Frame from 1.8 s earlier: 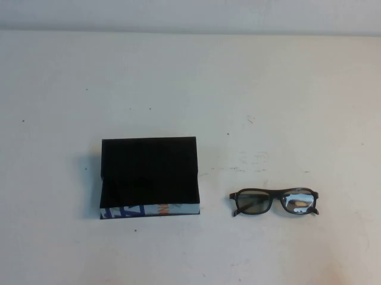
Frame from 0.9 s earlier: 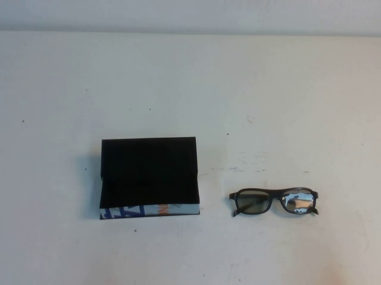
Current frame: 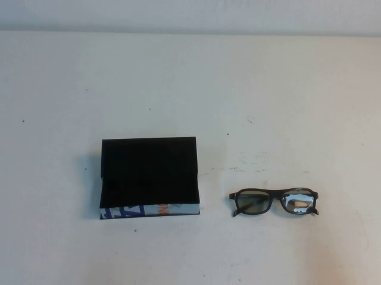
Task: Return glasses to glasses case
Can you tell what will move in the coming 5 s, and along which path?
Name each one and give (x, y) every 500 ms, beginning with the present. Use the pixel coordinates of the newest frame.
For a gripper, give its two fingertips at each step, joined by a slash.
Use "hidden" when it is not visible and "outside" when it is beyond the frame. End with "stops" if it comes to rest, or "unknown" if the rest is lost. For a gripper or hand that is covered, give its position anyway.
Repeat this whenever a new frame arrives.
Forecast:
dark-framed glasses: (274, 201) (274, 201) (274, 201) (274, 201) (274, 201) (274, 201) (274, 201) (274, 201) (281, 201) (252, 199) (155, 187)
robot's right gripper: outside outside (359, 242)/(359, 242) (300, 233)/(300, 233) (285, 203)/(283, 182) (274, 200)/(270, 178) (275, 205)/(271, 185) (277, 205)/(273, 186) (281, 205)/(280, 199) (255, 204)/(254, 200) (160, 189)/(159, 185)

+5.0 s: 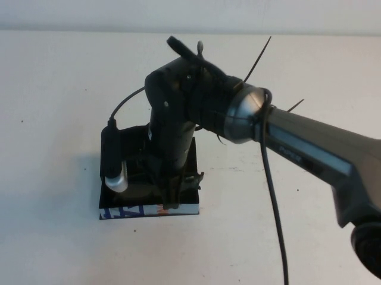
dark-framed glasses: (155, 187) (153, 189) (150, 190) (150, 191) stops
robot's left gripper: outside outside outside outside outside outside outside outside outside outside (72, 219)/(72, 219)
robot's right gripper: (160, 189)/(159, 185) (154, 191)/(153, 188) (148, 196)/(148, 193) (148, 197)/(148, 193) (152, 198)/(152, 187) (155, 188)/(155, 176) (176, 145)/(177, 142) (186, 122)/(186, 122) (174, 122)/(174, 122) (180, 115)/(180, 115) (191, 114)/(191, 114)

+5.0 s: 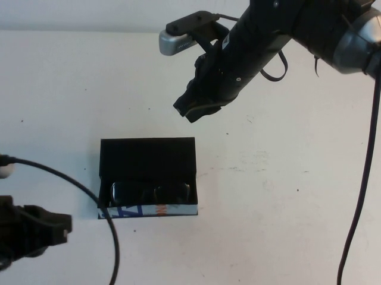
black glasses case with printed side: (148, 178) (148, 178) (148, 177) (148, 176) (148, 178) (148, 181) (146, 191) (146, 196) stops
robot's left gripper: (72, 219)/(72, 219) (135, 223)/(135, 223) (144, 219)/(144, 219) (145, 218)/(145, 218) (145, 218)/(145, 218) (144, 218)/(144, 218) (137, 216)/(137, 216) (106, 212)/(106, 212) (52, 169)/(52, 169) outside outside
robot's right gripper: (191, 114)/(191, 114) (204, 104)/(204, 104) (188, 100)/(188, 100) (182, 127)/(182, 127) (170, 145)/(170, 145) (159, 147)/(159, 147) (160, 171)/(160, 171) (163, 195)/(163, 195) (165, 174)/(165, 174) (218, 136)/(218, 136) (319, 241)/(319, 241)

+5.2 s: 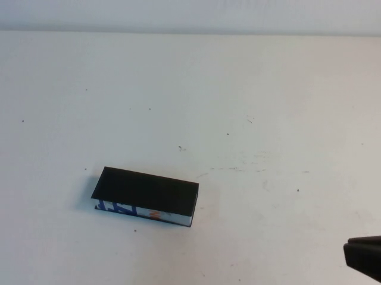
robot's right gripper: (347, 250)/(347, 250) (352, 273)/(352, 273) outside outside outside stops

